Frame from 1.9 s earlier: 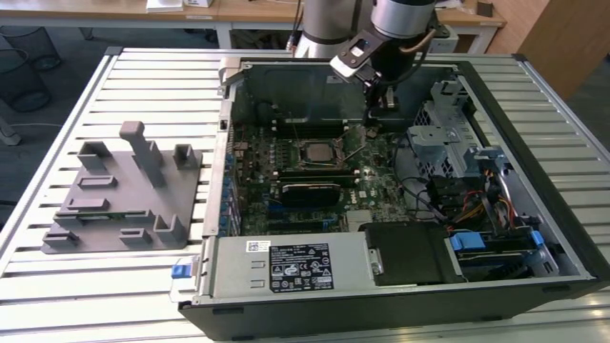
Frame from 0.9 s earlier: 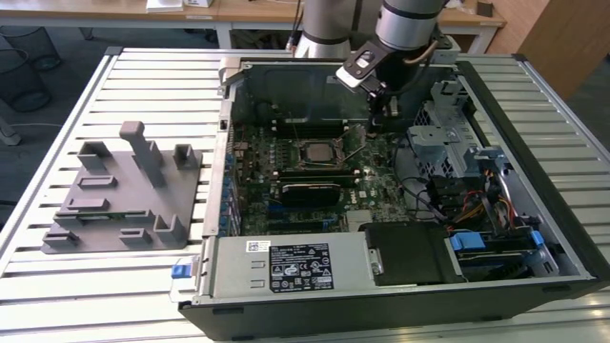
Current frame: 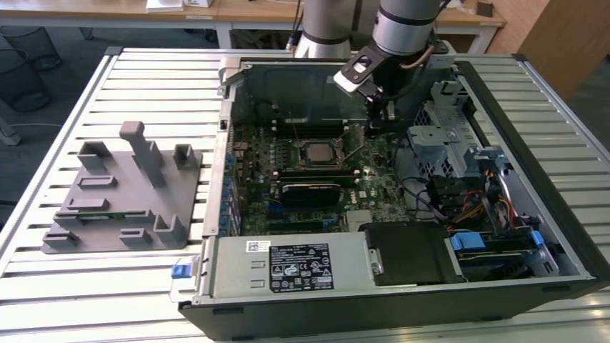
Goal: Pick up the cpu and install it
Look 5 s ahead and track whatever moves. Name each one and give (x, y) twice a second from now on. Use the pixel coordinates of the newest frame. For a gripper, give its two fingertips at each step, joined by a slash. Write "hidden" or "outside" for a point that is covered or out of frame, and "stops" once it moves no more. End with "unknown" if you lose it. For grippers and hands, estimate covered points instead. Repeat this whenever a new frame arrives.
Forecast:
gripper: (368, 140)/(368, 139) (367, 140)/(367, 139) (367, 140)/(367, 139) (367, 140)/(367, 139) (366, 140)/(366, 139) (363, 140)/(363, 140) (361, 140)/(361, 140) (358, 140)/(358, 140) stops

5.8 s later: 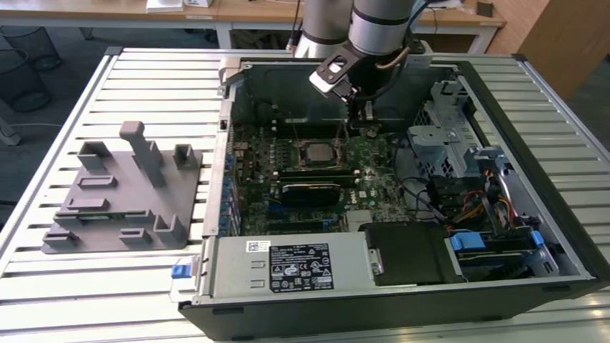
metal CPU socket load plate: (340, 138) (339, 138) (338, 138) (336, 138) (334, 138) (331, 139) (328, 140) (325, 141) (323, 142) stops
gripper: (350, 140)/(350, 140) (348, 141)/(348, 140) (346, 141)/(346, 140) (343, 141)/(343, 141) (339, 141)/(339, 141) (329, 143)/(329, 143) (322, 144)/(321, 144) (317, 146)/(317, 146) (313, 147)/(313, 147) stops

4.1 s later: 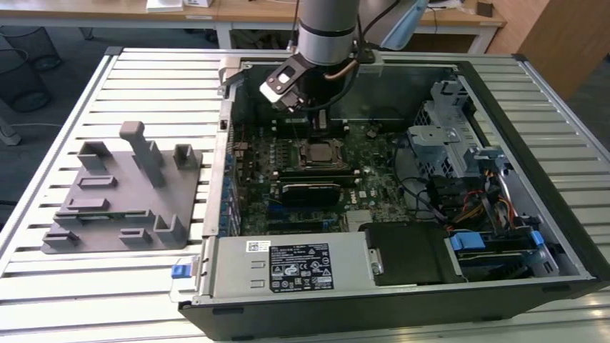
gripper: (313, 147)/(313, 147) (312, 149)/(312, 148) (310, 149)/(310, 149) (307, 150)/(307, 149) (304, 150)/(304, 150) (303, 151)/(303, 151) (302, 151)/(302, 151) (302, 153)/(302, 153) stops

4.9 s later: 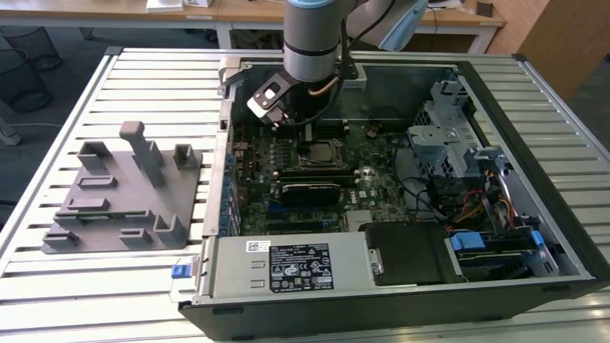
gripper: (302, 157)/(302, 157) (302, 158)/(302, 157) (302, 158)/(302, 158) (302, 157)/(302, 157) (302, 156)/(302, 156) (304, 155)/(304, 155) (311, 155)/(311, 155) (314, 155)/(314, 155) stops

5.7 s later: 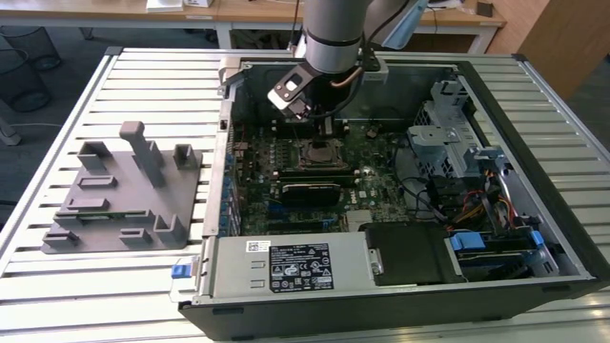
gripper: (318, 152)/(318, 151) (318, 150)/(318, 149) (318, 148)/(318, 147) (319, 145)/(319, 145) (320, 142)/(320, 142) (321, 140)/(321, 140) (321, 139)/(321, 138) (321, 138)/(321, 138) (321, 138)/(321, 137) (322, 134)/(322, 134) (323, 129)/(322, 129)

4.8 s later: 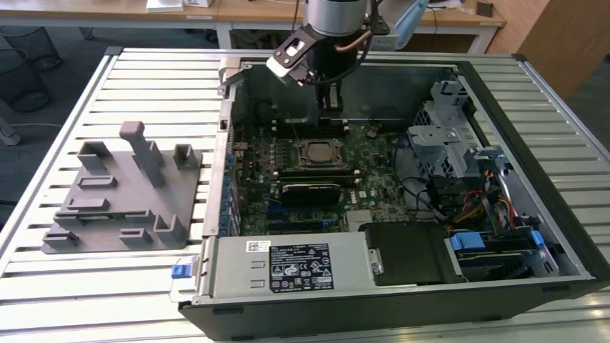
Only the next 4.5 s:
gripper: (322, 132)/(322, 132) (323, 126)/(323, 125) (324, 119)/(324, 119) (324, 119)/(324, 118) (324, 119)/(324, 119) (323, 122)/(323, 122) stops

